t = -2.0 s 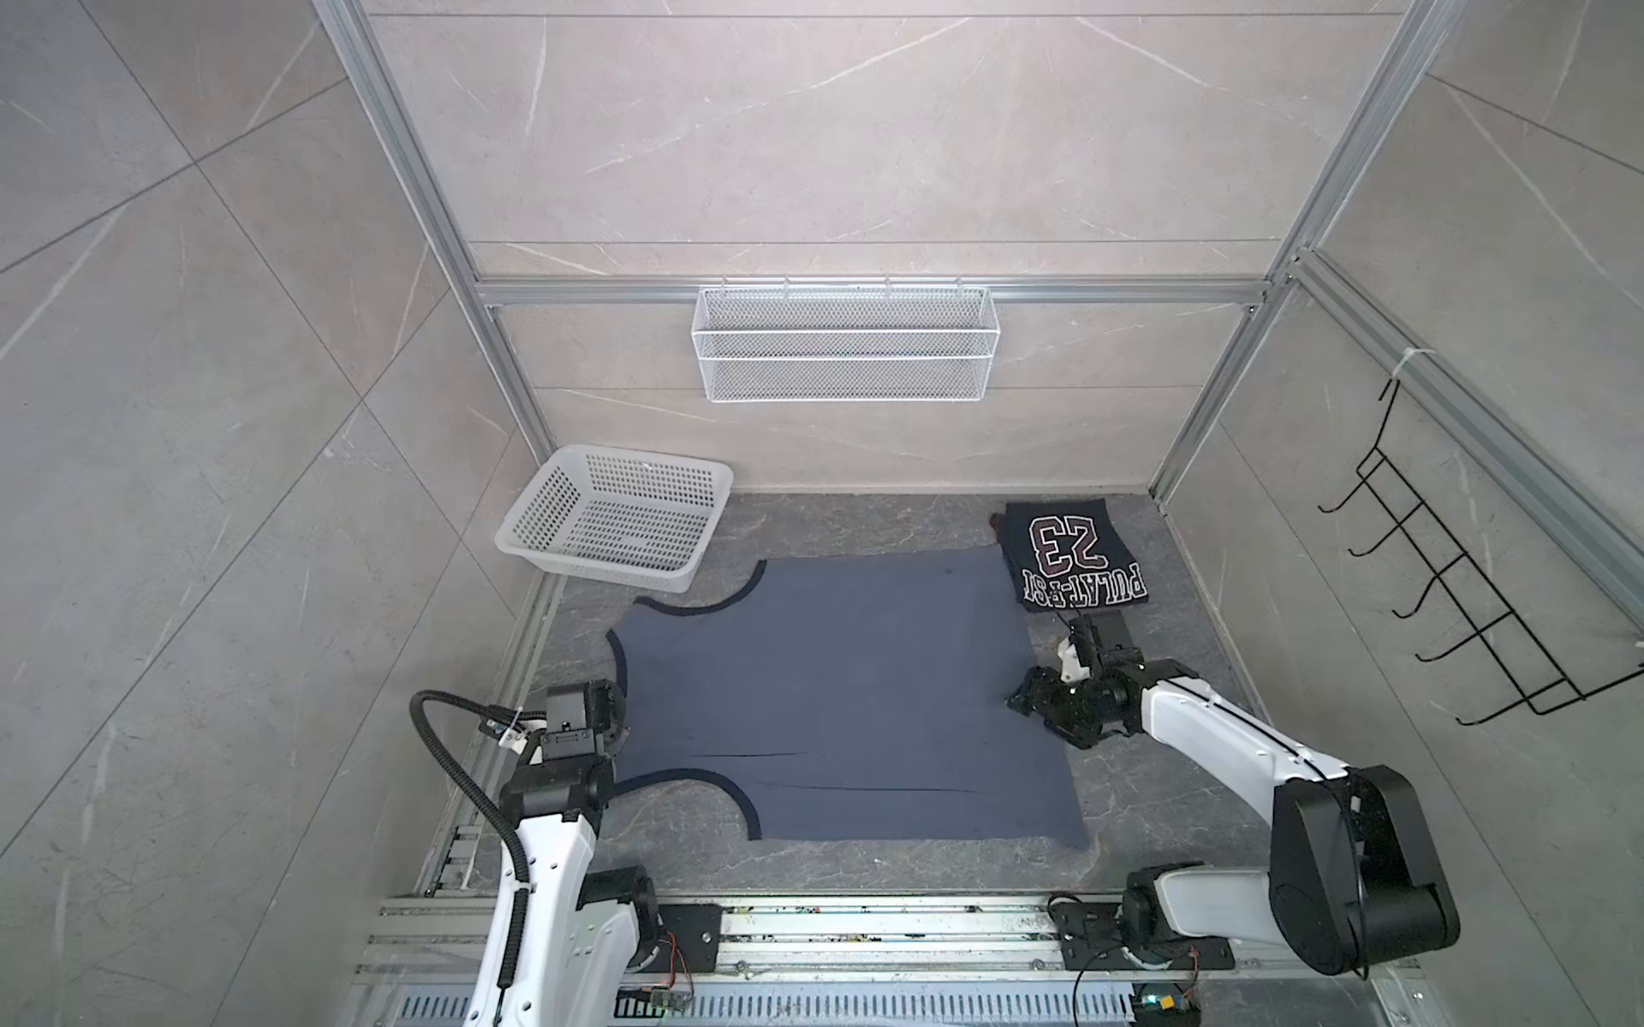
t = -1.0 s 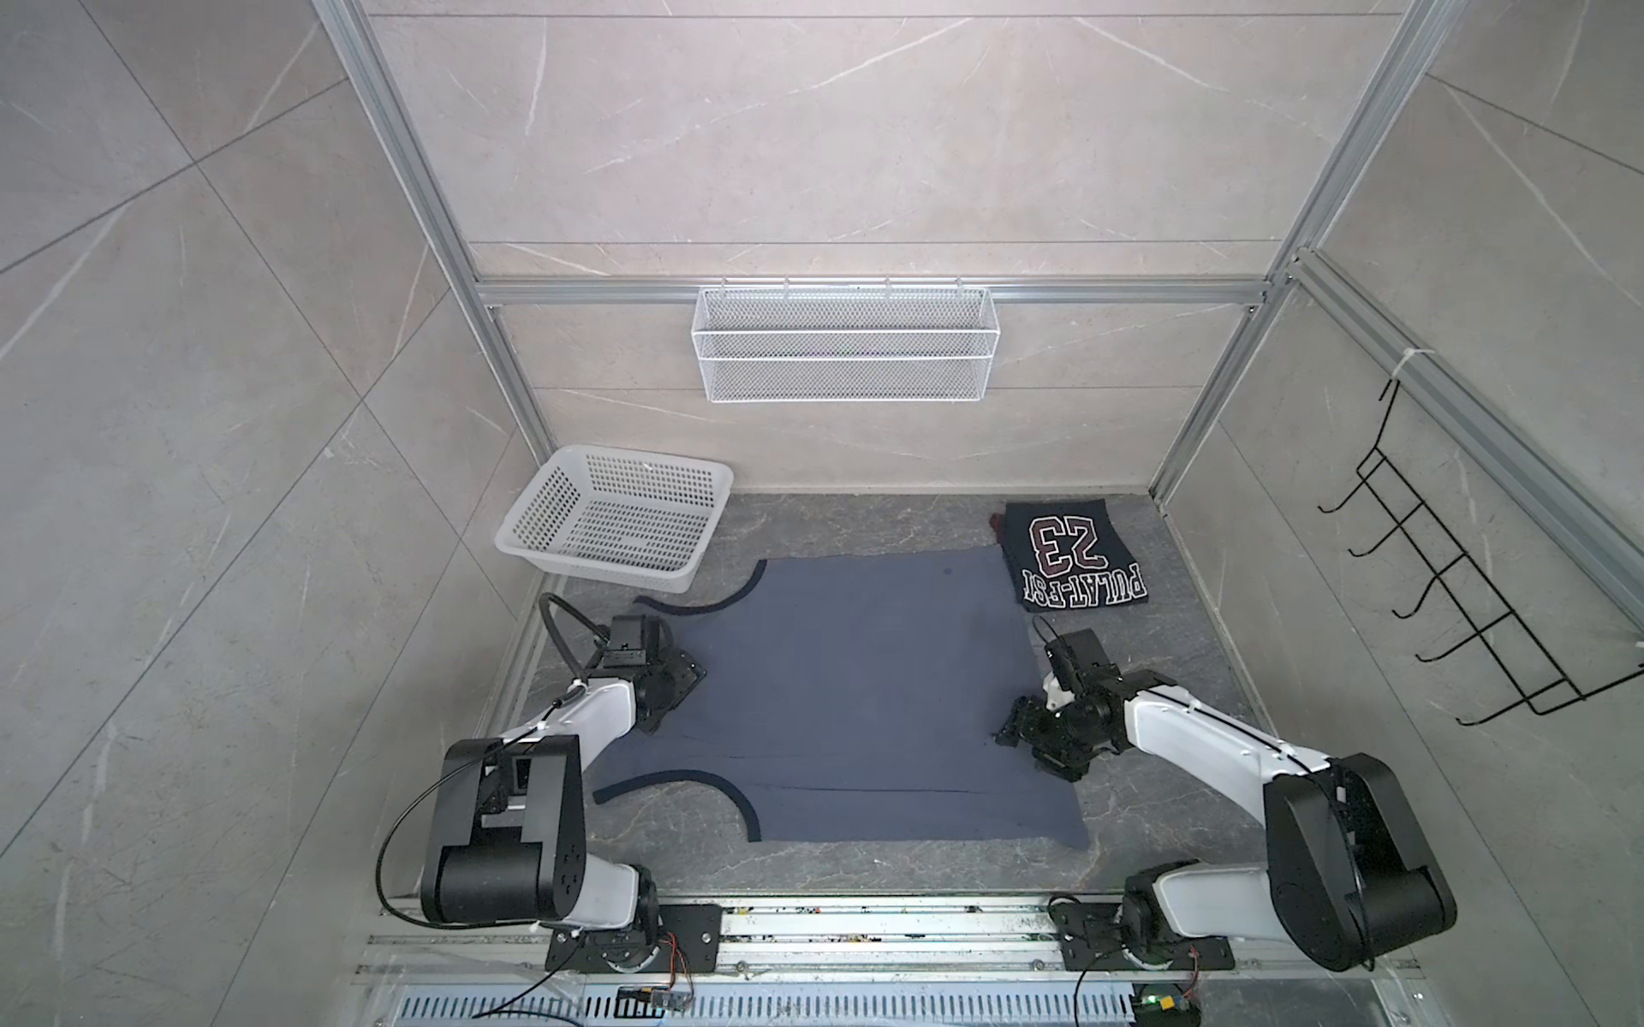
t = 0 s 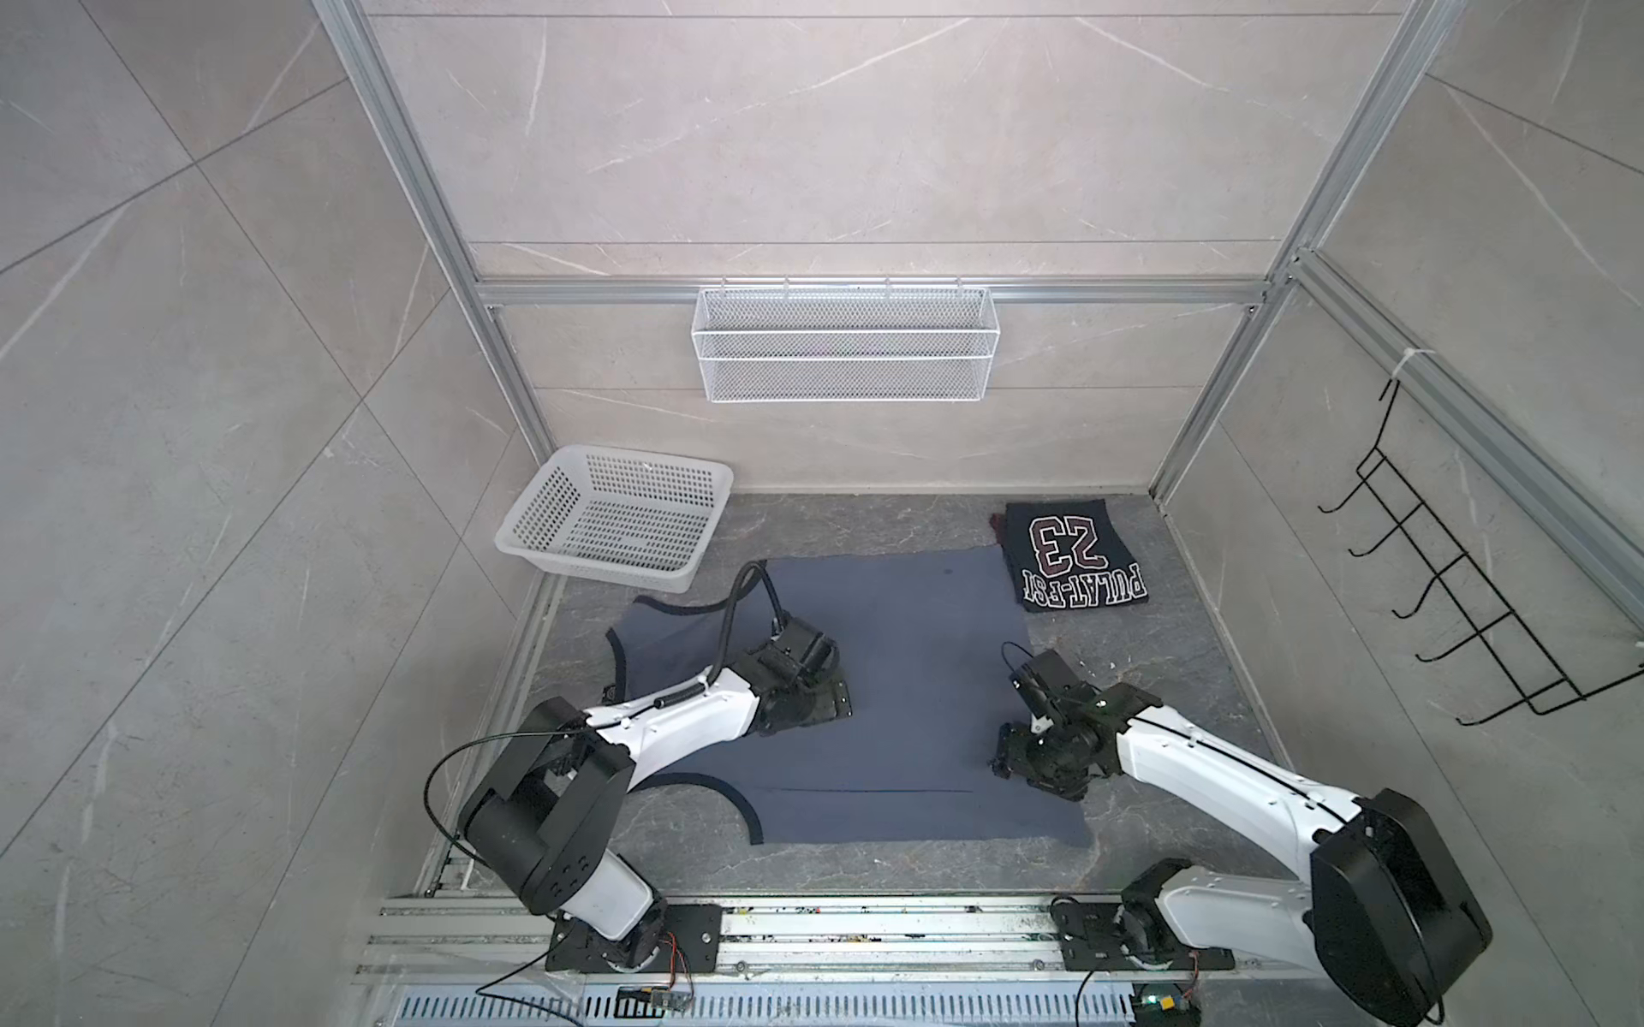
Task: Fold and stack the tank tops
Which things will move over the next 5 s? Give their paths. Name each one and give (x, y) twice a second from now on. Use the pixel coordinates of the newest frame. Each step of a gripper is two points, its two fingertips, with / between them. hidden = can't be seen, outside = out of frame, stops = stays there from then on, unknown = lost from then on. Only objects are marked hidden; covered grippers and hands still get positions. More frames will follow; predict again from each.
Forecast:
blue-gray tank top: (843, 701) (842, 703) (837, 737) (837, 737) (837, 737) (837, 737) (837, 737) (837, 737) (838, 733) stops
robot's left gripper: (791, 716)/(841, 701) (798, 786)/(851, 771) (775, 796)/(829, 776) (749, 595)/(793, 575) (745, 591)/(776, 578) (757, 590)/(767, 586) (747, 586)/(748, 586) (748, 585)/(749, 585) (750, 584)/(751, 584) (762, 554)/(762, 554) (764, 581)/(764, 581)
robot's right gripper: (995, 769)/(1039, 783) (1002, 808)/(1042, 823) (1018, 801)/(1063, 820) (990, 621)/(1031, 633) (976, 592)/(1015, 600) (977, 571)/(1015, 579) (967, 557)/(996, 562) (970, 566)/(992, 570) (986, 568)/(988, 569) (1013, 552)/(1014, 552) (1018, 577)/(1018, 577)

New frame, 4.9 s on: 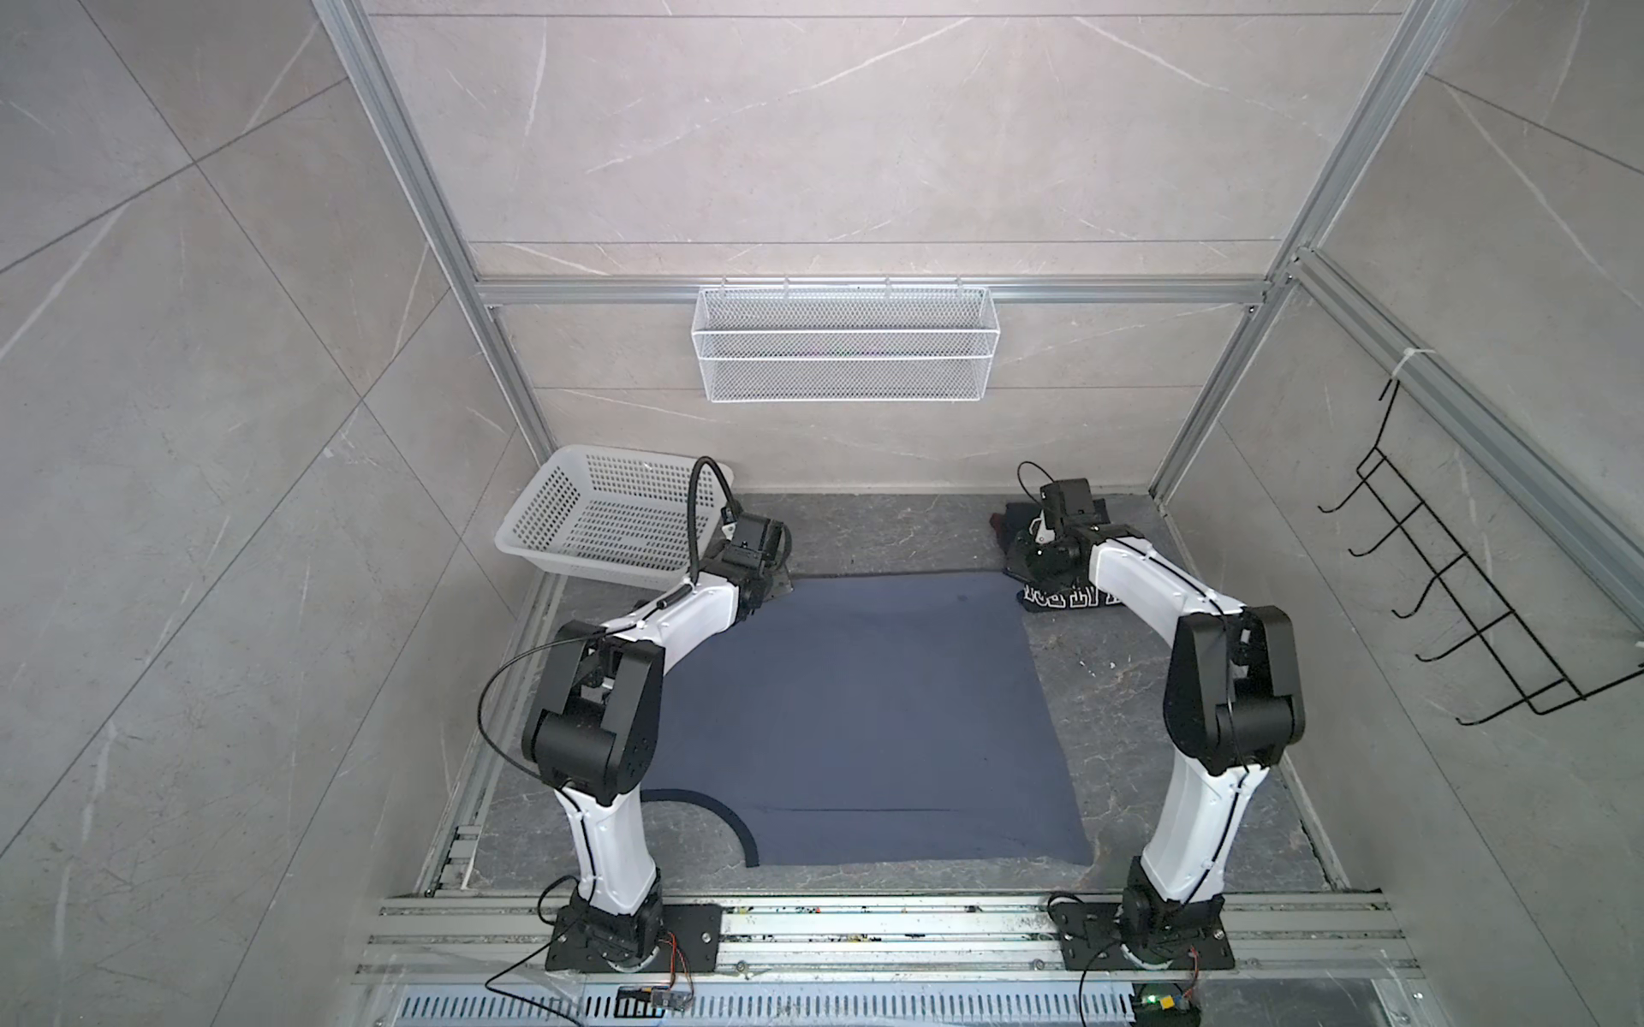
robot's left gripper: (763, 579)/(763, 579) (769, 629)/(769, 628) (750, 685)/(755, 683) (721, 681)/(759, 663) (667, 640)/(703, 616) (671, 633)/(699, 617) (678, 627)/(686, 623) (669, 642)/(669, 642) (640, 725)/(646, 717) (625, 666)/(655, 638) (628, 685)/(648, 668)
robot's right gripper: (1016, 571)/(1017, 571) (1034, 624)/(1034, 625) (1042, 676)/(1043, 677) (1038, 646)/(1069, 666) (991, 657)/(1023, 672) (994, 658)/(1026, 673) (1007, 656)/(1039, 672) (1020, 655)/(1051, 672) stops

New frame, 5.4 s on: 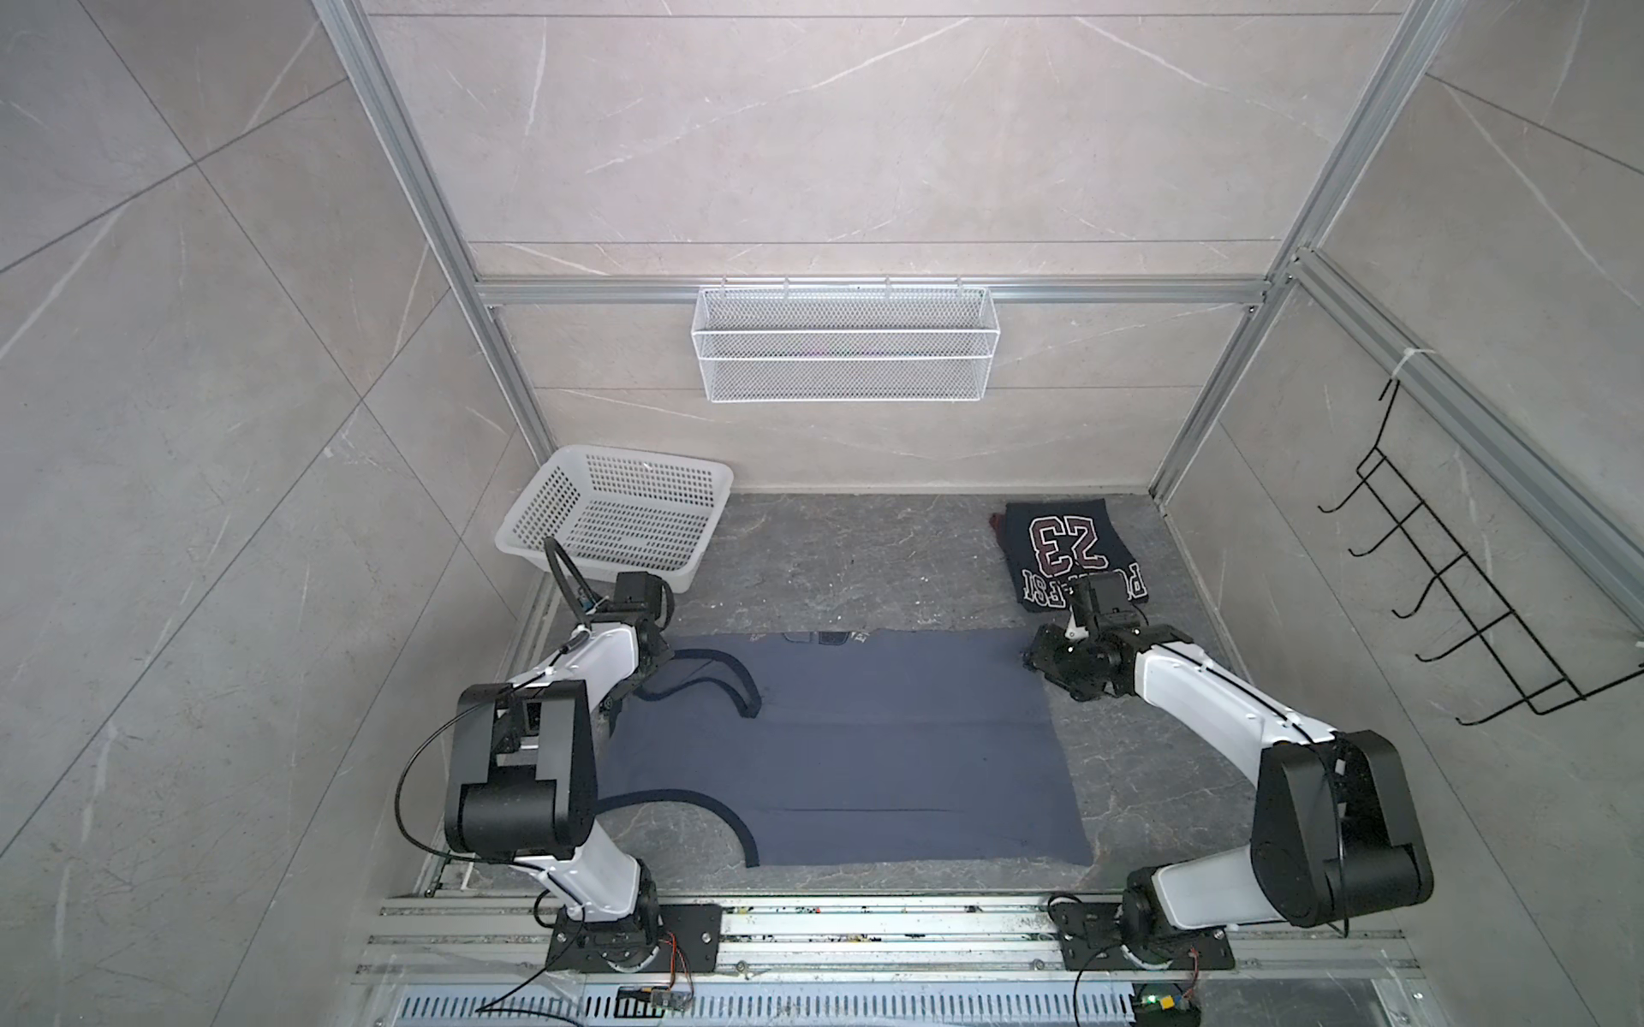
robot's left gripper: (630, 674)/(631, 673) (599, 683)/(599, 683) (596, 714)/(596, 714) (597, 709)/(597, 709) (577, 719)/(577, 719) (584, 722)/(584, 722) (584, 722)/(584, 722) (580, 723)/(580, 723) (582, 731)/(584, 728) (592, 699)/(622, 661) (728, 728)/(761, 713)
robot's right gripper: (1025, 657)/(1056, 675) (1025, 661)/(1056, 679) (1004, 674)/(1034, 689) (1011, 699)/(1029, 707) (1041, 702)/(1041, 702) (1014, 693)/(1029, 699) (1010, 701)/(1024, 706) (1029, 698)/(1030, 698) (1038, 695)/(1043, 697) (1026, 669)/(1060, 679) (1025, 674)/(1059, 684)

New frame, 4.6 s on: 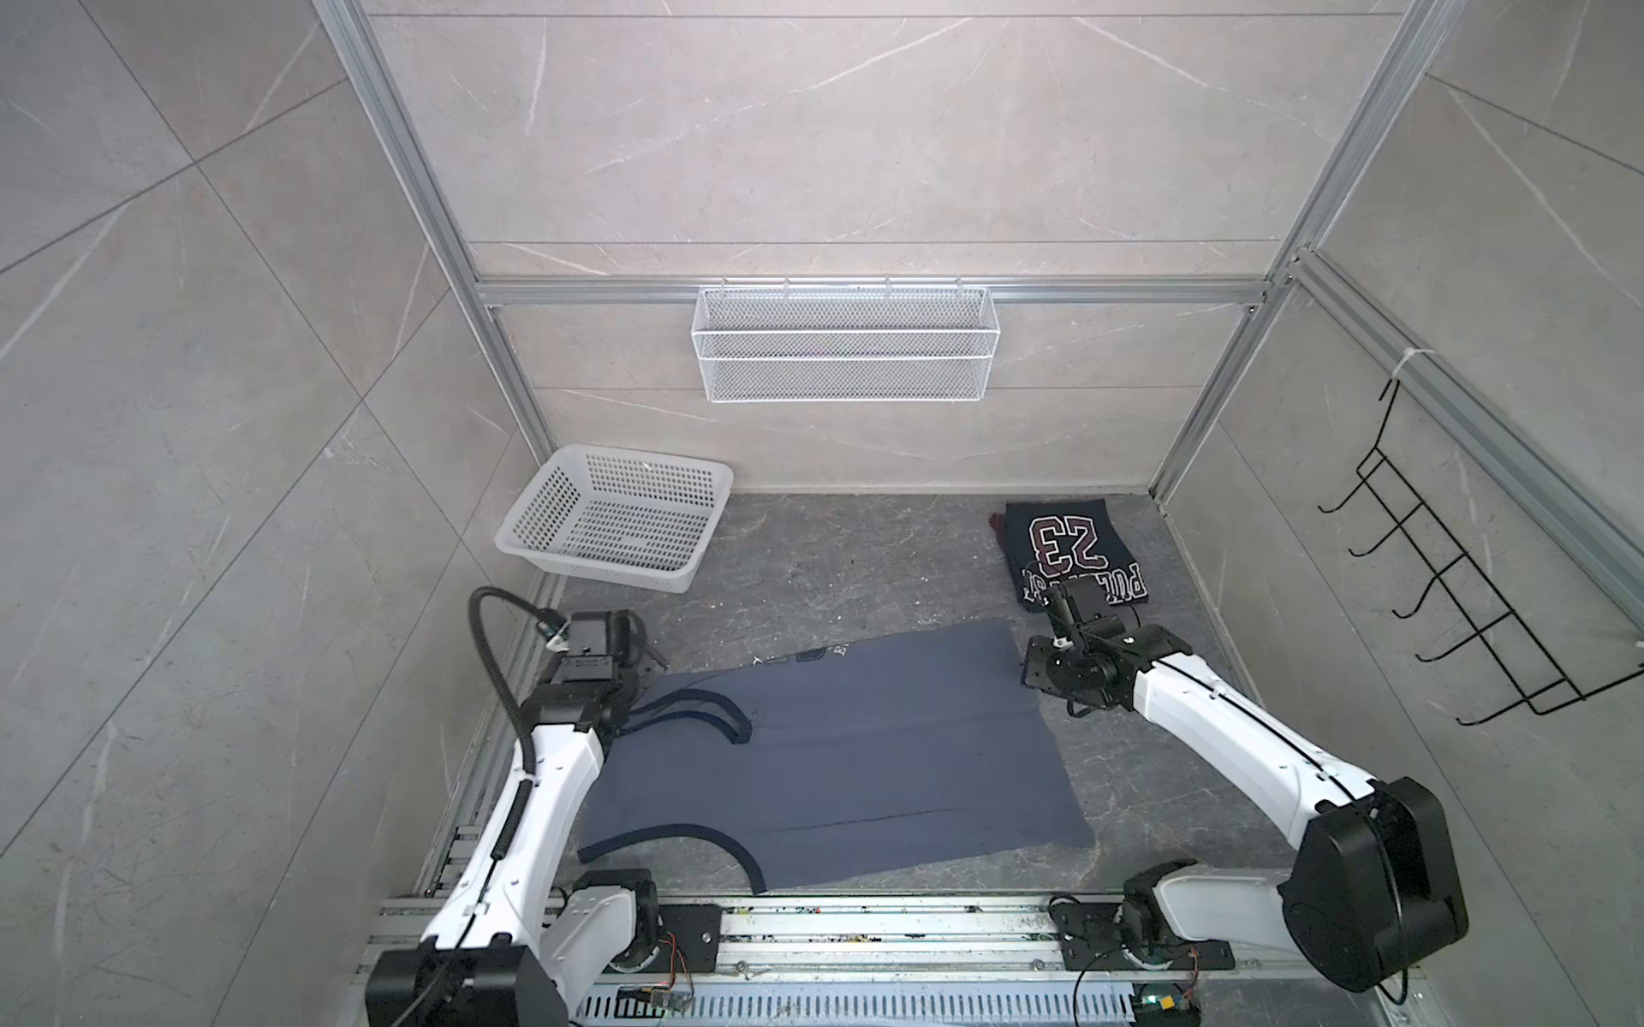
blue-gray tank top: (835, 757) (835, 757) (835, 757) (832, 765) (832, 765) (834, 759) (856, 716) stops
robot's left gripper: (618, 692)/(650, 658) (728, 730)/(761, 715) (745, 728)/(752, 725) (732, 752)/(732, 752) (704, 731)/(736, 712) (725, 717)/(756, 702) (772, 648)/(801, 637) (762, 666)/(808, 653) (737, 811)/(779, 798) (762, 807)/(783, 799) (772, 802)/(779, 799)
robot's right gripper: (1026, 669)/(1060, 679) (1025, 676)/(1060, 685) (1026, 681)/(1060, 691) (1025, 684)/(1058, 693) (992, 672)/(1024, 680) (957, 675)/(987, 685) (1000, 652)/(1026, 668) (1031, 656)/(1065, 674) (1027, 783)/(1066, 798) (1043, 824)/(1078, 843) (1036, 829)/(1058, 841)

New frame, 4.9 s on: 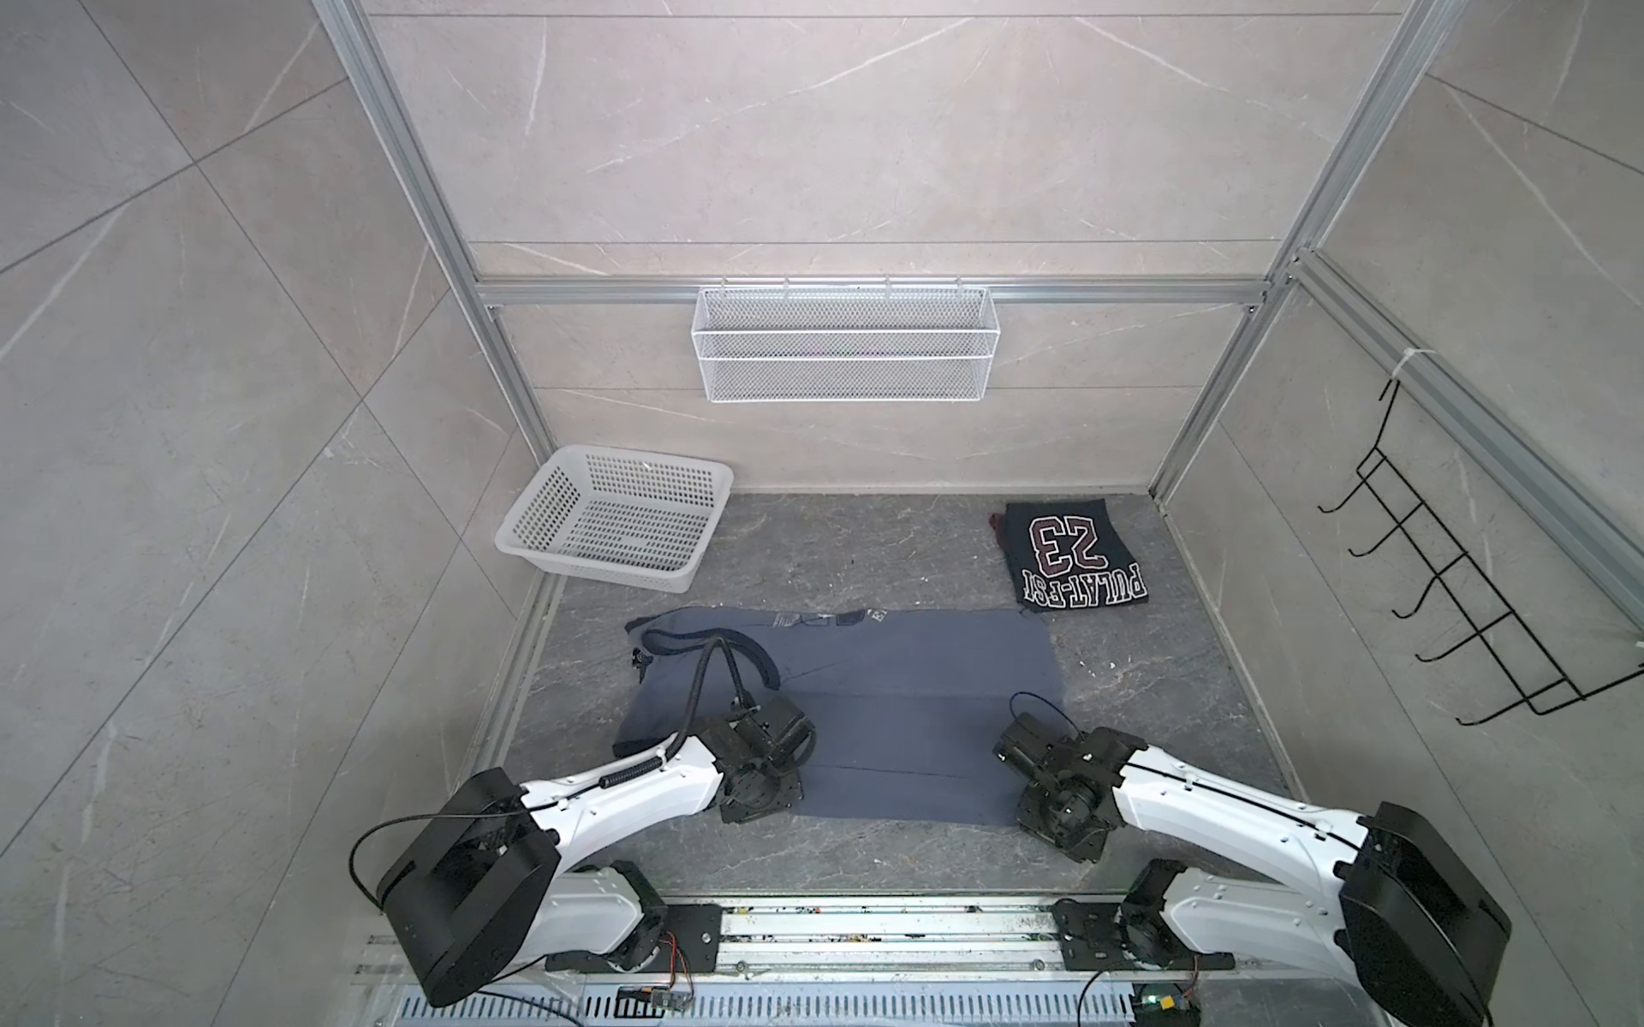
blue-gray tank top: (858, 711) (854, 705) (850, 678) (845, 668) stops
robot's left gripper: (771, 803)/(780, 800) (771, 796)/(773, 795) (785, 682)/(785, 682) (780, 624)/(788, 621) (694, 659)/(739, 637) (654, 772)/(684, 752) (660, 741)/(662, 740) (653, 705)/(672, 695) (648, 763)/(680, 751) (651, 724)/(651, 724) (634, 671)/(635, 670)
robot's right gripper: (1036, 829)/(1061, 843) (1043, 823)/(1044, 824) (1039, 697)/(1040, 697) (1020, 635)/(1020, 635) (1006, 638)/(1043, 648) (997, 676)/(1034, 685) stops

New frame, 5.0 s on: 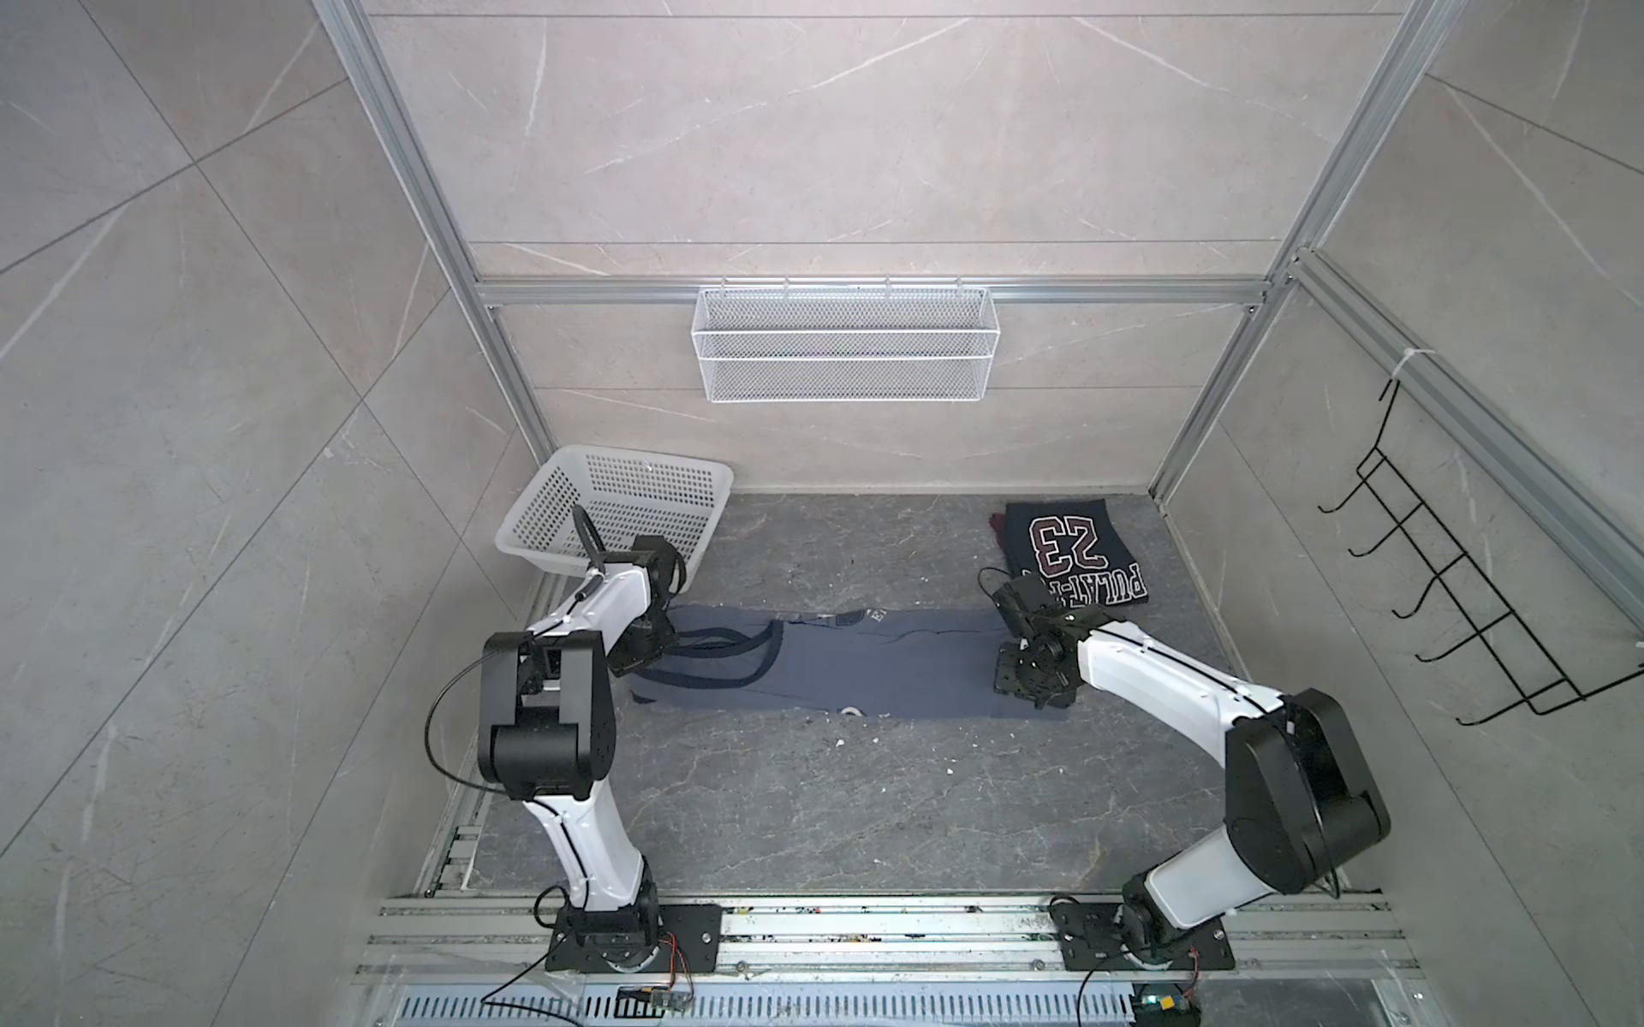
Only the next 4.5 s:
robot's left gripper: (634, 671)/(635, 670) (588, 697)/(635, 670) (687, 684)/(736, 665) (688, 649)/(729, 638) (677, 647)/(696, 643) (598, 695)/(610, 686) (585, 747)/(617, 709) (594, 731)/(629, 676) (595, 705)/(641, 653) (735, 686)/(780, 665)
robot's right gripper: (1005, 683)/(1040, 691) (1001, 660)/(1037, 667) (988, 637)/(1024, 645) (991, 658)/(1027, 666) (992, 660)/(1028, 668) (993, 661)/(1028, 669) (993, 660)/(1027, 668) (993, 655)/(1027, 663) (992, 655)/(1026, 663) (978, 652)/(1011, 660)

